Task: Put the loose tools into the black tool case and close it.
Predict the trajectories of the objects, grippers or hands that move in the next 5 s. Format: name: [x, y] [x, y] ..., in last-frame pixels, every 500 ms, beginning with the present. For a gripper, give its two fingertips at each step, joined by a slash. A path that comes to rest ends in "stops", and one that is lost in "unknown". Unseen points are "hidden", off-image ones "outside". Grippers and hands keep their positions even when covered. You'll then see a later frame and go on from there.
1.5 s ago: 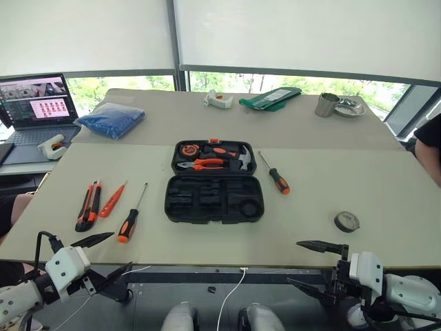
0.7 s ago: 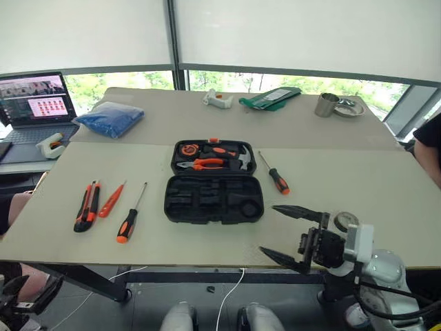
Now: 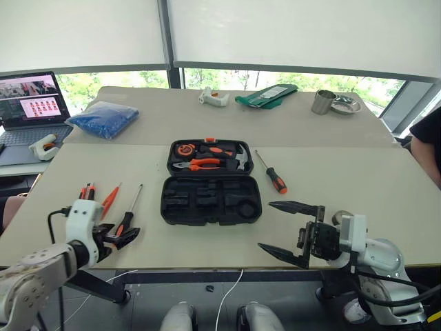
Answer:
black and orange screwdriver: [128, 215] [157, 203] [186, 191] [207, 181] stops
black and orange screwdriver: [278, 174] [278, 174] [278, 174] [278, 174] [278, 174] [278, 174] [278, 174] [278, 174] [278, 174] [266, 176] [245, 181]
left gripper: [114, 225]/[140, 229] [144, 209]/[161, 213] [174, 192]/[182, 197] [197, 179]/[197, 184] [209, 178]/[209, 183] [210, 177]/[211, 181] [205, 175]/[208, 183] [170, 167]/[182, 194] [170, 182]/[181, 210] [167, 183]/[179, 211] [157, 183]/[172, 209]
right gripper: [268, 203]/[258, 243] [281, 193]/[269, 228] [295, 182]/[280, 213] [305, 174]/[289, 202] [302, 179]/[287, 206] [299, 180]/[284, 206] [313, 188]/[294, 210] [362, 203]/[332, 211] [319, 165]/[295, 176] [286, 168]/[270, 177] [263, 174]/[255, 181]

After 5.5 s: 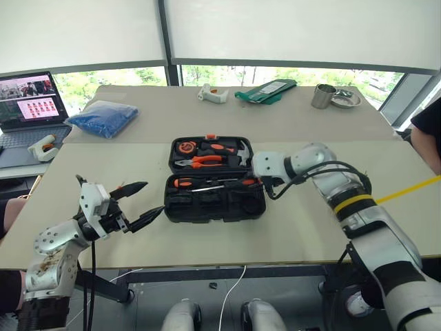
orange voltage tester pen: [112, 201] [112, 201] [112, 201] [112, 201] [112, 201] [112, 201] [112, 201] [112, 201] [112, 201] [119, 200] [141, 189]
left gripper: [148, 183]/[165, 206] [148, 185]/[166, 209] [148, 189]/[165, 213] [147, 192]/[164, 217] [147, 194]/[163, 219] [103, 208]/[129, 225] [54, 233]/[88, 239] [82, 203]/[110, 206] [107, 193]/[132, 197] [118, 194]/[132, 198] [143, 183]/[150, 187]
right gripper: [239, 180]/[240, 186] [235, 169]/[237, 178] [234, 153]/[235, 168] [220, 181]/[220, 184] [215, 181]/[215, 185] [238, 157]/[232, 174] [270, 187]/[261, 216] [264, 184]/[255, 218] [254, 181]/[247, 217] [254, 177]/[247, 215] [260, 171]/[252, 210]

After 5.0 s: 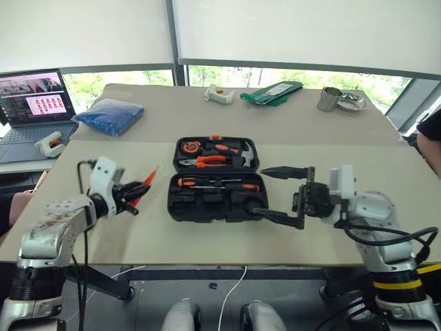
orange voltage tester pen: [141, 189] [165, 191] [189, 193] [196, 193] [197, 193] [198, 193] [198, 194] [193, 194] [198, 194] stops
left gripper: [143, 183]/[150, 187] [165, 185]/[169, 191] [188, 187]/[188, 194] [196, 188]/[195, 195] [199, 188]/[198, 194] [203, 188]/[202, 192] [205, 188]/[204, 192] [171, 170]/[176, 179] [39, 254]/[76, 259] [43, 212]/[78, 211] [77, 205]/[96, 206]
right gripper: [260, 171]/[252, 210] [273, 178]/[263, 214] [286, 185]/[275, 218] [286, 188]/[276, 220] [283, 190]/[274, 221] [280, 192]/[271, 223] [285, 188]/[276, 219] [291, 177]/[279, 208] [271, 186]/[267, 228] [262, 184]/[258, 225] [254, 174]/[248, 212]

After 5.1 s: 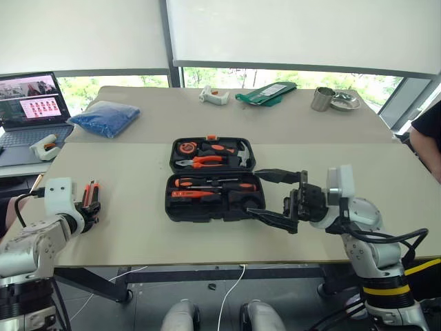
orange and black utility knife: [87, 206] [189, 188] [206, 200] [208, 203] [208, 206] [208, 209] [207, 211] [205, 212] [205, 212] [206, 213] [209, 215]
roll of black tape: hidden hidden [347, 216] [347, 216] [347, 216] [347, 216] [347, 216] [347, 216] [347, 216] [349, 218] [356, 222]
left gripper: [84, 203]/[100, 205] [183, 183]/[189, 199] [201, 194]/[200, 203] [203, 197]/[202, 206] [208, 198]/[206, 205] [212, 198]/[210, 204] [215, 200]/[213, 204] [206, 204]/[206, 217] [190, 209]/[192, 238] [195, 208]/[199, 243] [207, 203]/[214, 239]
right gripper: [253, 172]/[245, 210] [284, 184]/[275, 218] [303, 195]/[291, 228] [303, 200]/[291, 233] [305, 203]/[292, 234] [307, 205]/[293, 235] [307, 207]/[293, 237] [337, 222]/[318, 246] [389, 245]/[361, 261] [387, 229]/[361, 246] [358, 223]/[341, 238]

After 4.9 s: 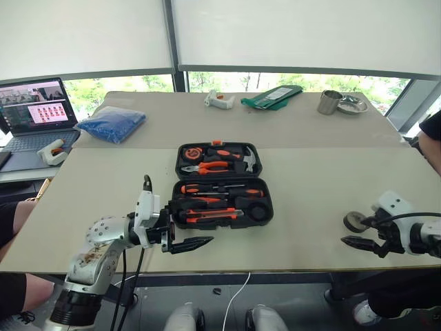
black and orange screwdriver: [207, 187] [207, 187] [207, 187] [207, 187] [207, 187] [207, 187] [207, 187] [220, 196] [235, 207] stops
black and orange screwdriver: [226, 191] [226, 191] [226, 191] [226, 191] [226, 191] [226, 191] [226, 191] [239, 202] [254, 215] stops
orange voltage tester pen: [197, 199] [197, 199] [197, 199] [197, 199] [197, 199] [197, 199] [197, 199] [210, 210] [224, 222] stops
orange and black utility knife: [209, 215] [209, 215] [209, 215] [209, 215] [209, 215] [209, 215] [209, 215] [221, 227] [235, 241] stops
roll of black tape: [356, 222] [334, 207] [285, 197] [260, 207] [257, 209] [254, 209] [254, 209] [270, 222] [290, 238] stops
black tool case: [216, 185] [216, 185] [216, 185] [216, 185] [216, 185] [216, 185] [216, 185] [230, 195] [246, 207] stops
left gripper: [207, 203]/[214, 238] [205, 208]/[212, 245] [198, 208]/[206, 244] [191, 205]/[201, 238] [188, 203]/[199, 234] [150, 173]/[159, 178] [168, 179]/[170, 181] [185, 186]/[186, 189] [201, 197]/[202, 200] [205, 191]/[206, 195] [207, 182]/[208, 185]
right gripper: [360, 222]/[340, 239] [331, 208]/[323, 217] [285, 197]/[281, 206] [260, 206]/[256, 217] [258, 204]/[255, 219] [273, 172]/[267, 182] [255, 174]/[254, 177] [267, 184]/[266, 187] [284, 196]/[283, 199] [284, 191]/[283, 195] [281, 183]/[280, 187]

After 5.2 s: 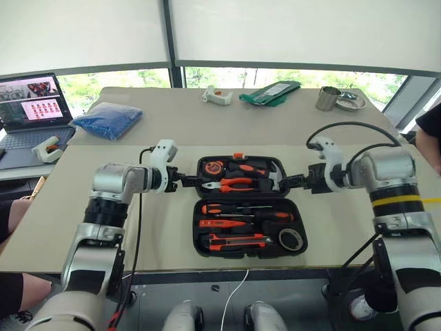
black and orange screwdriver: [237, 209] [236, 207] [232, 200] [229, 195] hidden hidden hidden hidden hidden hidden hidden
black and orange screwdriver: [256, 217] [256, 215] [250, 208] [246, 203] hidden hidden hidden hidden hidden hidden hidden
orange voltage tester pen: [226, 224] [225, 221] [220, 214] [216, 208] hidden hidden hidden hidden hidden hidden hidden
orange and black utility knife: [237, 243] [236, 239] [231, 231] [227, 225] hidden hidden hidden hidden hidden hidden hidden
roll of black tape: [292, 240] [289, 238] [282, 230] [277, 224] hidden hidden hidden hidden hidden hidden hidden
black tool case: [248, 208] [247, 206] [243, 193] [243, 197] [247, 215] [247, 215] [237, 195] [234, 190] stops
left gripper: [208, 179]/[208, 182] [210, 179]/[210, 182] [200, 170]/[200, 174] [186, 175]/[190, 185] [182, 184]/[189, 197] [197, 179]/[198, 182] [194, 185]/[194, 189] [203, 170]/[203, 173] [218, 171]/[219, 174] [235, 177]/[235, 180] [241, 179]/[242, 182]
right gripper: [280, 180]/[279, 185] [282, 178]/[282, 182] [285, 171]/[284, 175] [295, 180]/[291, 188] [302, 217]/[296, 227] [283, 245]/[282, 248] [270, 205]/[270, 208] [285, 198]/[285, 201] [278, 201]/[278, 203] [264, 203]/[264, 206] [258, 204]/[258, 207]

